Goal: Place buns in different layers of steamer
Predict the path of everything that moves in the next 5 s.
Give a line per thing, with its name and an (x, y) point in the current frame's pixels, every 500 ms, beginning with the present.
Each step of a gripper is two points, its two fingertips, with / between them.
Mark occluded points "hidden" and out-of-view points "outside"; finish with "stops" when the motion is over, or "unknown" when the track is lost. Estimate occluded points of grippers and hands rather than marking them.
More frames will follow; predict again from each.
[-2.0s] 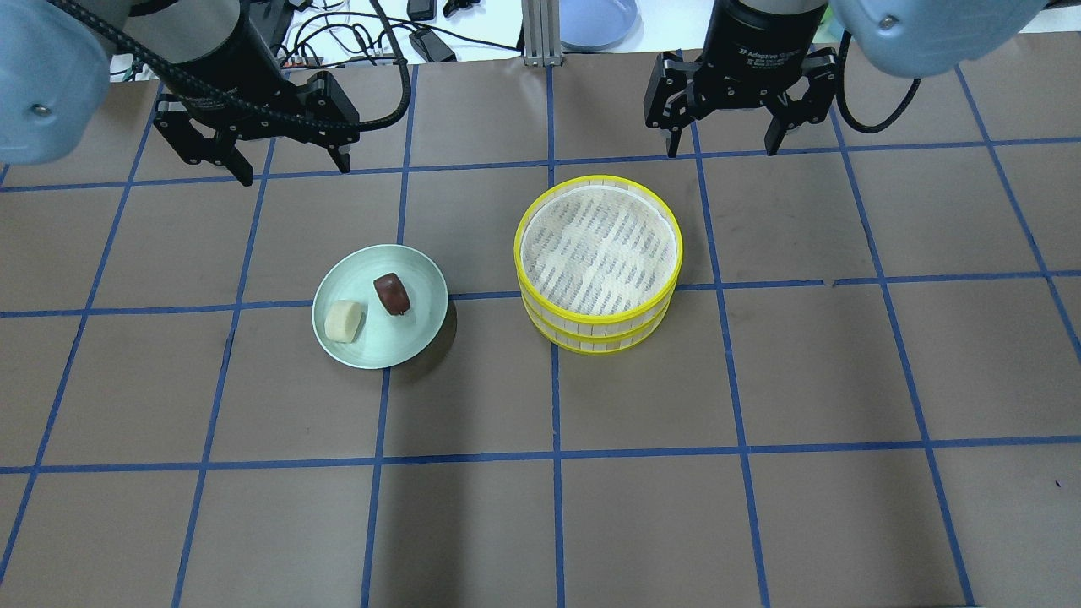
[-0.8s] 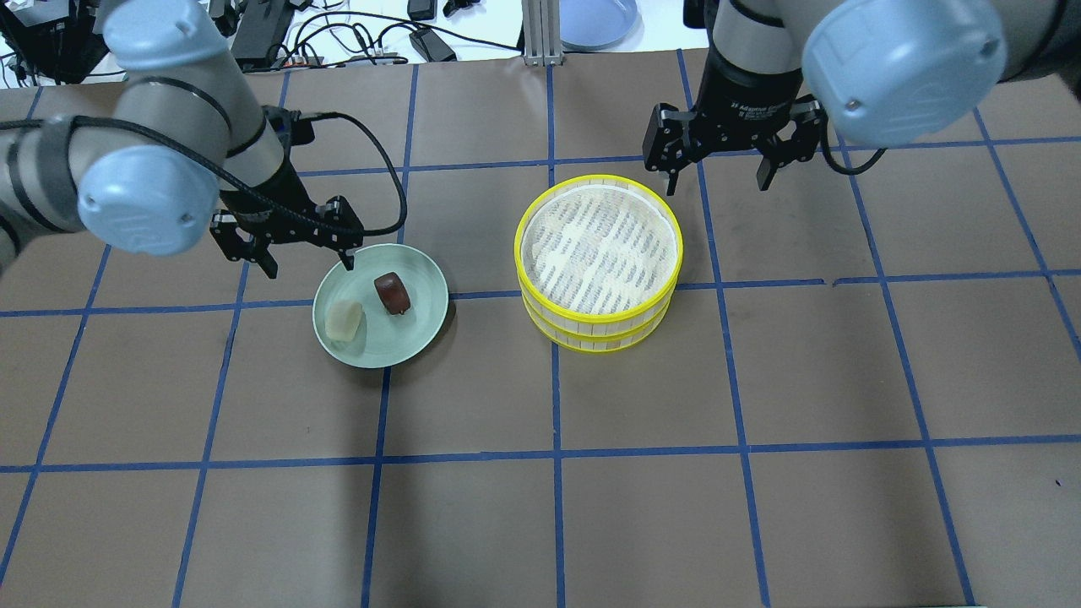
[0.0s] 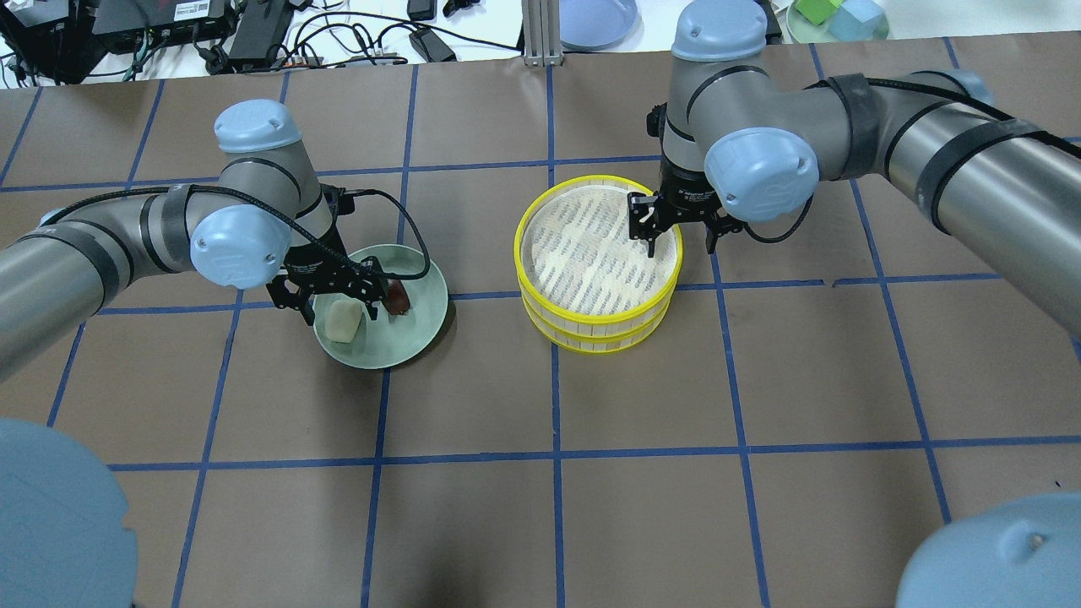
white bun: (345, 321) (348, 322) (382, 298) (421, 269) (466, 253) (521, 262) (576, 272) (588, 274) (588, 274) hidden hidden
yellow-rimmed steamer layer: (598, 255) (596, 258) (675, 245) (765, 229) (839, 220) (879, 227) (919, 233) (918, 230) (825, 220) (668, 244) (617, 256)
robot's left gripper: (316, 323)/(374, 317) (332, 325)/(362, 322) (343, 312)/(348, 312) (356, 263)/(361, 262) (482, 250)/(485, 249) (565, 266)/(568, 265) (561, 280)/(589, 265) (533, 253)/(592, 225) (406, 237)/(470, 227) (356, 300)/(416, 293) (364, 309)/(420, 301)
robot's right gripper: (651, 249)/(709, 246) (671, 249)/(688, 249) (700, 225)/(706, 225) (804, 209)/(811, 208) (979, 208)/(987, 207) (1033, 219)/(1041, 219) (1033, 220)/(1041, 220) (1024, 216)/(1032, 215) (928, 202)/(936, 202) (761, 225)/(768, 225) (684, 245)/(690, 245)

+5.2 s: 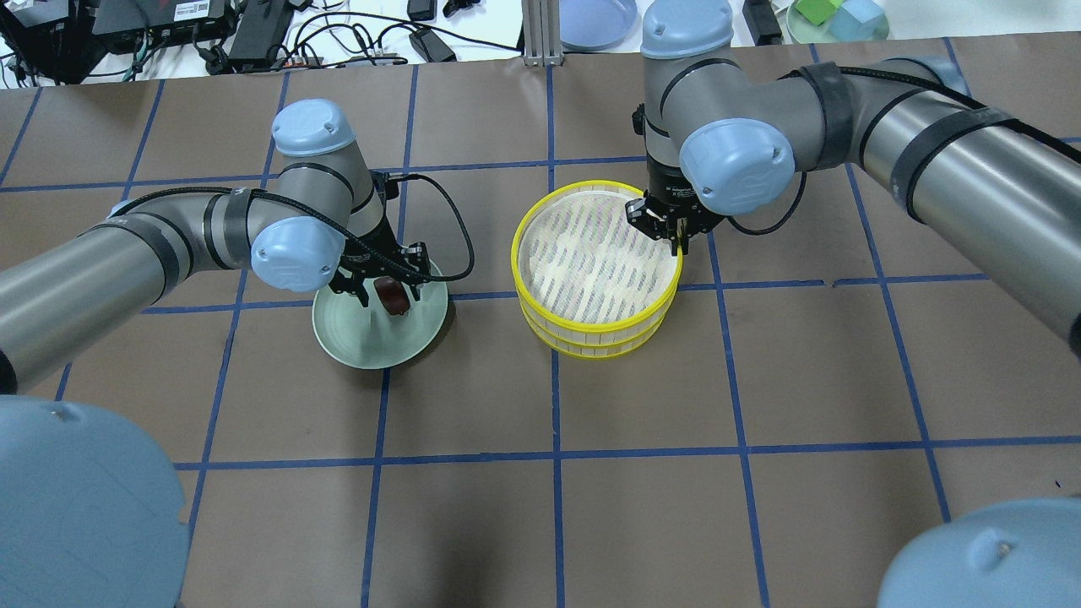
brown bun: (392, 294) (387, 292) (380, 265) (410, 239) (510, 247) (558, 264) (572, 265) (568, 267) (559, 270) stops
robot's left gripper: (367, 304)/(419, 297) (383, 296)/(399, 294) (371, 261)/(378, 261) (405, 232)/(412, 231) (504, 243)/(511, 241) (555, 262)/(561, 259) (573, 261)/(580, 258) (559, 265)/(597, 247) (559, 249)/(601, 229) (486, 211)/(542, 192) (331, 187)/(410, 176)
robot's right gripper: (677, 248)/(682, 247) (672, 251)/(678, 250) (659, 240)/(694, 235) (668, 189)/(746, 179) (701, 148)/(791, 144) (739, 127)/(834, 127) (770, 134)/(866, 133) (784, 141)/(878, 140) (780, 132)/(873, 131) stops

